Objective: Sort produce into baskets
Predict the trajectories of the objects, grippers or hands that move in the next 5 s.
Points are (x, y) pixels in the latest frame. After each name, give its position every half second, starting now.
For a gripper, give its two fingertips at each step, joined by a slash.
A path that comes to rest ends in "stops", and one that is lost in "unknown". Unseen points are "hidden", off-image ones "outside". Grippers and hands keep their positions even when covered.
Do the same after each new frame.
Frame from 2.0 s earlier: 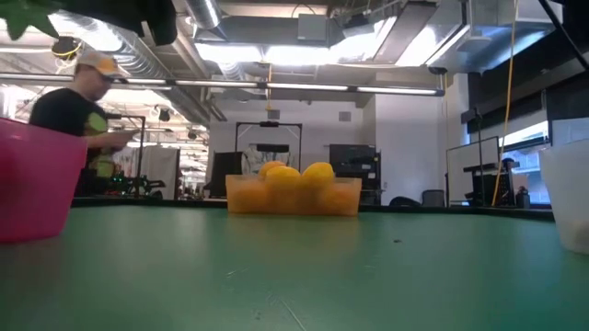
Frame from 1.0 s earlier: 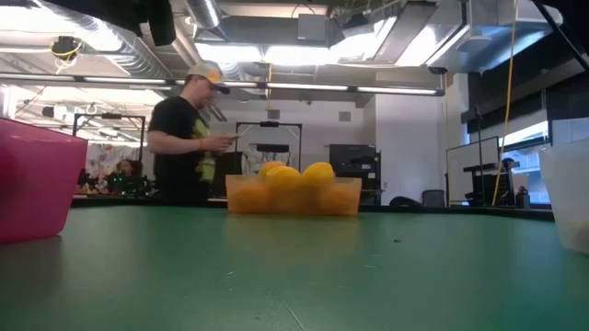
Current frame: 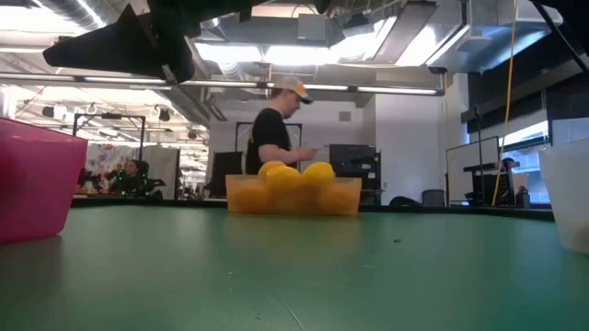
robot's right gripper: outside/(45, 57) outside outside outside outside outside outside outside outside outside outside

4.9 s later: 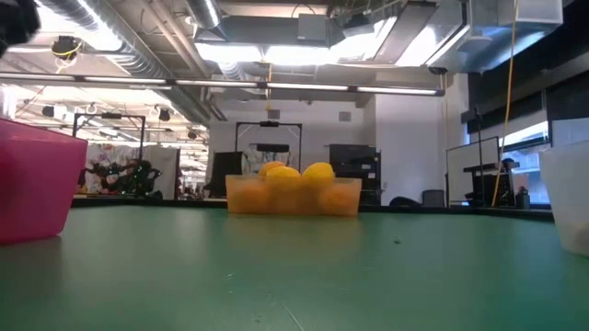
robot's left gripper: outside outside outside outside outside outside outside outside (122, 9)/outside (131, 19)/(113, 3) (150, 43)/(138, 29)
robot's right gripper: outside outside outside outside outside outside/(493, 15) outside/(490, 32) (525, 37)/(472, 76) (511, 52)/(466, 84) (494, 68)/(461, 94) (491, 69)/(460, 96)

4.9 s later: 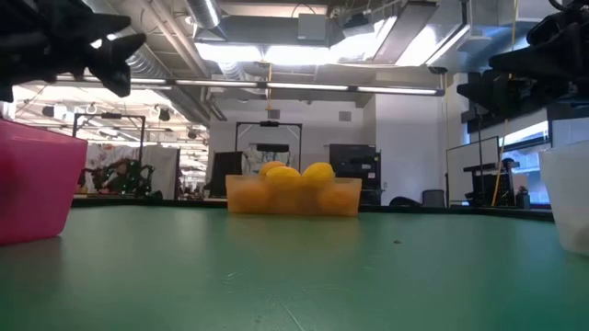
robot's left gripper: (145, 38)/(131, 23) (158, 51)/(150, 38) (154, 43)/(146, 31) (153, 42)/(144, 29) (154, 72)/(146, 59) (153, 82)/(145, 69) stops
robot's right gripper: (491, 69)/(460, 96) (491, 71)/(460, 96) (498, 42)/(462, 75) (498, 61)/(462, 89) (524, 56)/(471, 86) stops

